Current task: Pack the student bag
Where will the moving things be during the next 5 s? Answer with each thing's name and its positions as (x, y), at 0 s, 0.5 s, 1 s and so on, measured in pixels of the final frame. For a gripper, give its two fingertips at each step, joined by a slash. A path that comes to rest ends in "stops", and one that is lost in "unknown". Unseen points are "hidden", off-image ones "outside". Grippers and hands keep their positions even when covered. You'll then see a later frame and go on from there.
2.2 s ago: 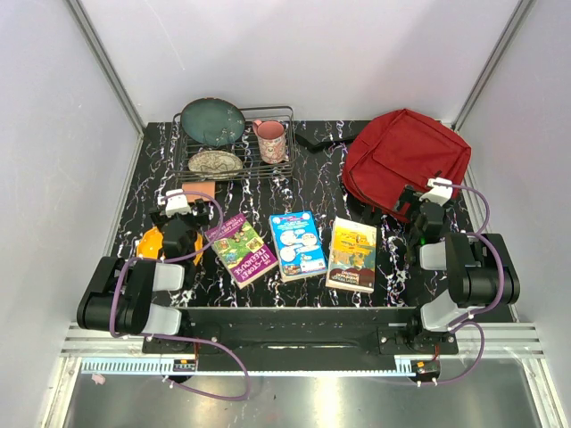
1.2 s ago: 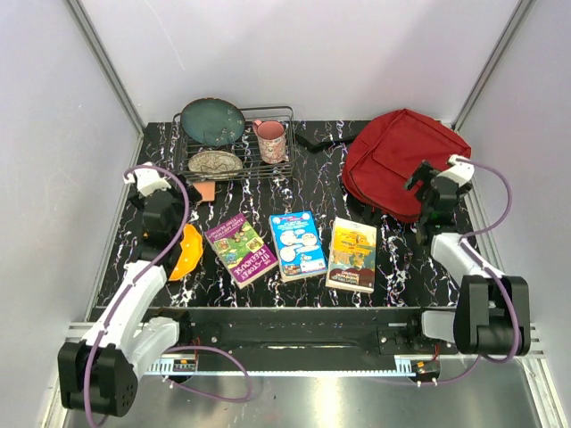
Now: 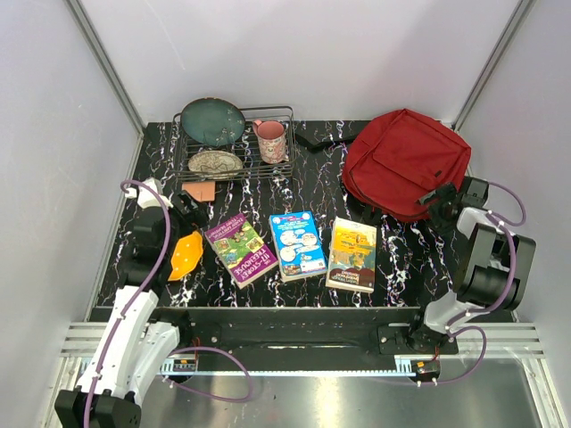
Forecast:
red backpack: (406, 164) (404, 161) (394, 155) (374, 176) (367, 182) (360, 187) (358, 189) (358, 190) (348, 195) (336, 203) (331, 208)
robot's left gripper: (177, 216)/(204, 205) (189, 213)/(215, 204) (217, 202)/(239, 201) (260, 210)/(280, 212) (303, 227)/(323, 221) (317, 219)/(336, 211) (304, 226)/(326, 215) (308, 221)/(317, 216) (306, 213)/(306, 213) (287, 212)/(288, 212) (275, 220)/(275, 220)
robot's right gripper: (417, 203)/(428, 222) (417, 204)/(417, 204) (408, 176)/(408, 176) (385, 190)/(385, 190) (375, 209)/(375, 209) (371, 218)/(371, 218) (370, 219)/(370, 219) (367, 221)/(367, 221) (368, 210)/(375, 224) (384, 216)/(399, 234) (374, 222)/(386, 240)

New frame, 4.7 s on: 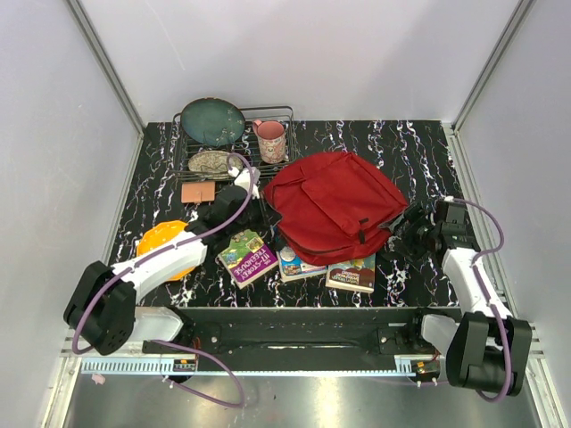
robot's left gripper: (280, 216)/(280, 216) (268, 223)/(283, 224) (257, 215)/(281, 217) (260, 221)/(285, 226) (295, 221)/(322, 228) (333, 228)/(357, 237) (336, 238)/(352, 242) (340, 237)/(352, 239) (339, 240)/(350, 243) (340, 242)/(344, 243) (342, 244)/(342, 244)
robot's right gripper: (380, 227)/(394, 246) (370, 222)/(380, 239) (373, 225)/(382, 241) (375, 223)/(385, 239) (377, 226)/(377, 226) stops

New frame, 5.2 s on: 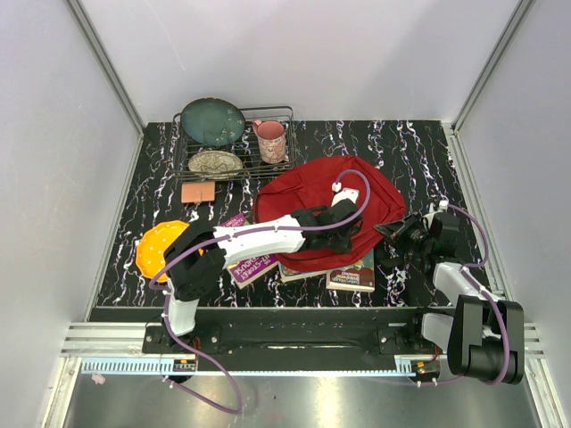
red backpack: (328, 212) (328, 212) (328, 212) (329, 210) (331, 206) (335, 213) (337, 218) stops
robot's left gripper: (341, 243)/(346, 244) (342, 244)/(344, 244) (342, 247)/(343, 248) (335, 247)/(335, 247) (316, 238)/(316, 238) (317, 240)/(317, 240) (311, 248)/(311, 248) (307, 250)/(307, 250) stops
robot's right gripper: (376, 227)/(376, 227) (376, 227)/(376, 227) (375, 227)/(375, 227) (377, 226)/(377, 226) (381, 218)/(381, 219) (383, 216)/(387, 230) (380, 239)/(385, 257) (379, 250)/(382, 267) (361, 252)/(366, 270) (319, 255)/(327, 273) (321, 250)/(324, 256)

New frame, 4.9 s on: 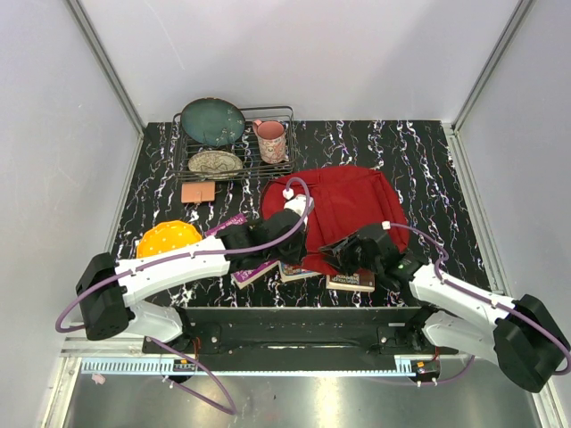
red backpack: (335, 219) (335, 218) (340, 212) (340, 210) (339, 213) (340, 213) (340, 213) (339, 213) (343, 210) (344, 208) (340, 212)
robot's left gripper: (305, 253)/(305, 253) (308, 251)/(308, 251) (299, 246)/(299, 246) (297, 251)/(297, 251) (301, 251)/(301, 251) (302, 250)/(302, 250) (304, 248)/(304, 248) (303, 248)/(303, 248) (302, 246)/(302, 246) (285, 232)/(285, 232) (289, 248)/(289, 248)
robot's right gripper: (321, 249)/(324, 257) (325, 251)/(325, 251) (357, 229)/(357, 229) (362, 222)/(374, 236) (372, 224)/(385, 246) (358, 235)/(365, 262) (326, 246)/(338, 274) (325, 239)/(329, 255) (337, 242)/(337, 242) (373, 224)/(373, 224) (372, 215)/(385, 235)

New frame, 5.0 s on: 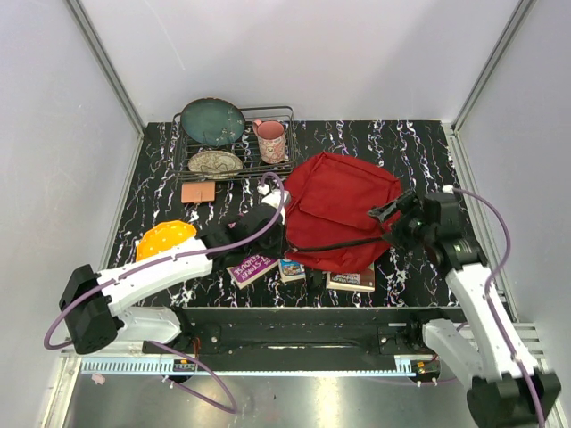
red backpack: (340, 211) (342, 214) (342, 216) (343, 217) (356, 218) (355, 215) (352, 221) stops
yellow paperback book: (352, 255) (352, 255) (354, 255) (356, 255) (365, 256) (368, 257) stops
robot's left gripper: (287, 247)/(287, 247) (306, 252)/(306, 252) (321, 252)/(321, 252) (322, 254)/(322, 254) (310, 247)/(310, 247) (299, 241)/(299, 241) (301, 256)/(301, 256) (310, 255)/(310, 255) stops
robot's right gripper: (370, 214)/(384, 234) (365, 248)/(372, 272) (353, 249)/(362, 274) (332, 248)/(340, 267) (358, 250)/(358, 250) (374, 238)/(374, 238) (364, 240)/(378, 262) (357, 255)/(367, 280) (337, 257)/(351, 282) (329, 246)/(341, 266) (336, 253)/(337, 253)

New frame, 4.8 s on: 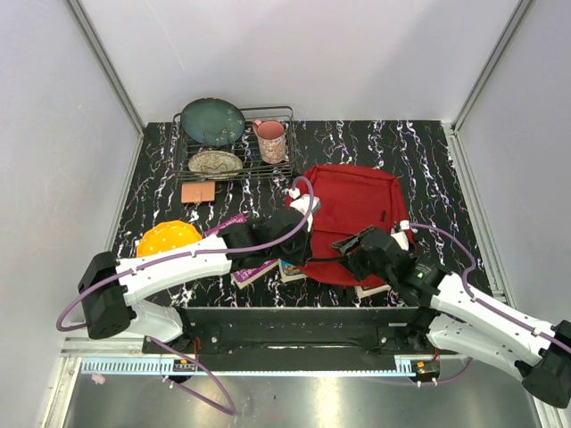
red backpack: (350, 225) (355, 224) (371, 233) (374, 232) (372, 232) (367, 231) (357, 230) (347, 228) stops
robot's left gripper: (311, 254)/(311, 254) (309, 253)/(309, 253) (313, 249)/(313, 249) (310, 236)/(310, 236) (308, 232)/(308, 232) (300, 225)/(300, 225) (287, 222)/(287, 222) (283, 228)/(283, 228) (282, 230)/(282, 230) (284, 232)/(284, 232) (287, 234)/(287, 234)
robot's right gripper: (333, 245)/(341, 260) (348, 250)/(348, 250) (375, 257)/(375, 257) (379, 249)/(379, 249) (379, 250)/(379, 250) (372, 246)/(372, 246) (351, 245)/(354, 248) (344, 232)/(362, 253) (322, 240)/(340, 261) (322, 236)/(336, 261) (337, 254)/(337, 254)

